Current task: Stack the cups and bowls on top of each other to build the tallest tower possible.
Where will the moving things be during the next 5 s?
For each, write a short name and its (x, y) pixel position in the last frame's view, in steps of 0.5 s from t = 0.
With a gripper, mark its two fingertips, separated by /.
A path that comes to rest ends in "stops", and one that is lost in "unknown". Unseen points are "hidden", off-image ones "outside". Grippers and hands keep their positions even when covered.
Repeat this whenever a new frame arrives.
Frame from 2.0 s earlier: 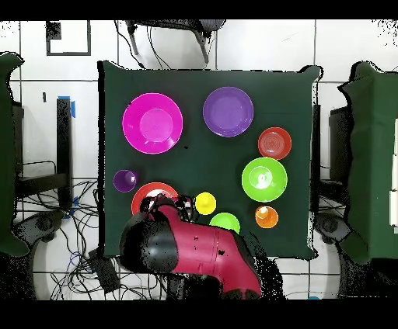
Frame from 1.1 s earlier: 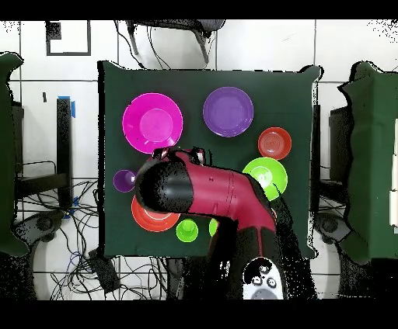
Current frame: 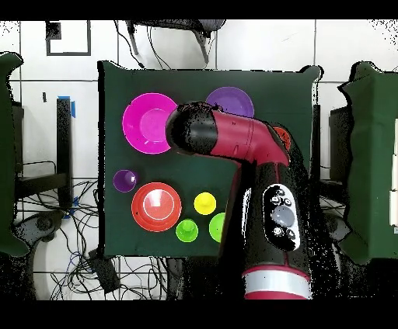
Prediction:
purple bowl: (228, 112) (228, 112) (228, 112) (228, 112) (228, 112) (228, 112) (228, 112) (225, 112) (230, 109) (229, 111) (228, 121)
gripper: (195, 110)/(209, 111) (198, 115)/(211, 116) (199, 119)/(211, 120) (199, 119)/(210, 120) (200, 112)/(212, 113) (202, 106)/(214, 107) (199, 113)/(211, 115) (199, 119)/(206, 120) (205, 111)/(206, 111) (205, 117)/(206, 117) (205, 131)/(206, 131)

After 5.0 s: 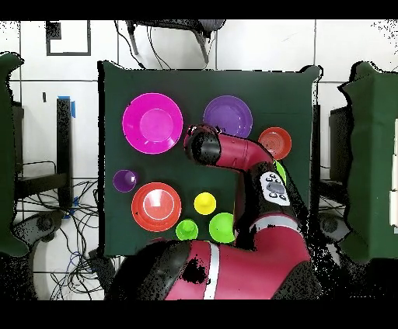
purple bowl: (228, 120) (227, 133) (226, 146) (224, 157) (220, 166) (217, 170) stops
gripper: (205, 129)/(206, 129) (205, 144)/(207, 144) (205, 156)/(207, 156) (203, 165)/(204, 166) (197, 174)/(198, 174) (189, 175)/(198, 177) (178, 169)/(189, 171) (174, 162)/(187, 164) (170, 159)/(183, 162) (159, 138)/(173, 140) (148, 119)/(161, 122)

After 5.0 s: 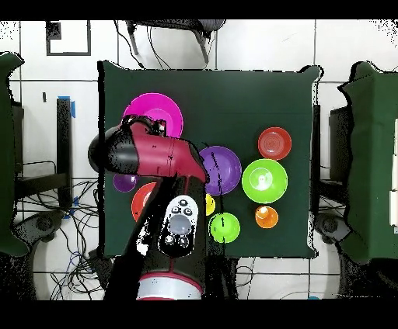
large pink bowl: (153, 124) (153, 124) (153, 124) (153, 124) (153, 124) (155, 124) (158, 123) (159, 122) (160, 120) (163, 114) (158, 111)
gripper: (147, 117)/(161, 120) (143, 110)/(156, 113) (134, 116)/(147, 119) (123, 121)/(135, 124) (118, 120)/(130, 124) (123, 121)/(132, 123) (129, 117)/(129, 117) (130, 116)/(130, 116) (131, 111)/(131, 111) (141, 100)/(141, 100) (143, 95)/(143, 95)

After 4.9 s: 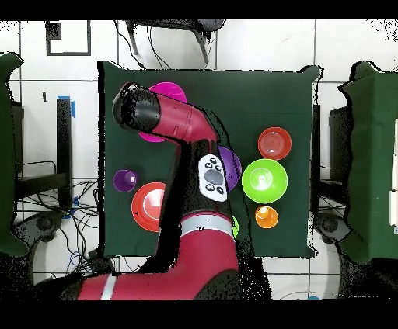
large pink bowl: (159, 112) (154, 109) (144, 108) (132, 113) (122, 119) (118, 123) (117, 121) (114, 117) (113, 115) (120, 112) (128, 106)
gripper: (143, 95)/(143, 95) (137, 94)/(137, 94) (129, 93)/(129, 93) (120, 94)/(120, 94) (109, 111)/(109, 111) (102, 116)/(102, 116) (106, 110)/(106, 110) (107, 108)/(107, 108) (107, 108)/(107, 108) (116, 106)/(116, 106) (127, 99)/(127, 99)

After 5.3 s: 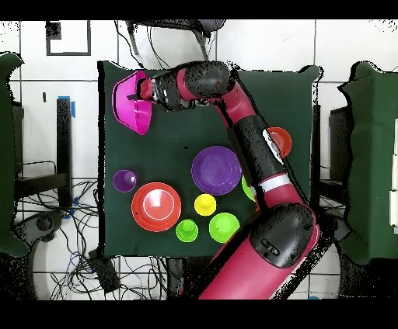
large pink bowl: (133, 102) (133, 100) (132, 99) (133, 99) (134, 99) (141, 97) (148, 96) (152, 96) (155, 95) (159, 95) (171, 97)
gripper: (131, 98)/(131, 98) (128, 92)/(128, 92) (127, 91)/(127, 91) (126, 92)/(126, 92) (134, 91)/(134, 91) (147, 87)/(147, 87) (158, 85)/(158, 85) (164, 83)/(164, 83) (169, 82)/(169, 82) (175, 83)/(175, 83) (186, 89)/(194, 90)

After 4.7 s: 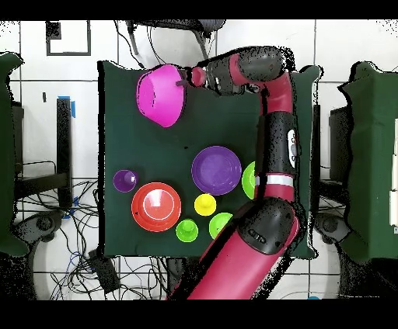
large pink bowl: (161, 96) (177, 98) (180, 101) stops
gripper: (178, 84)/(178, 84) (196, 91)/(204, 92) (218, 96)/(227, 96) (228, 96)/(238, 95) (219, 93)/(230, 90) (199, 109)/(211, 106) (182, 128)/(194, 127) (161, 129)/(173, 129) (135, 129)/(148, 129) (123, 127)/(135, 128) (128, 126)/(140, 127)

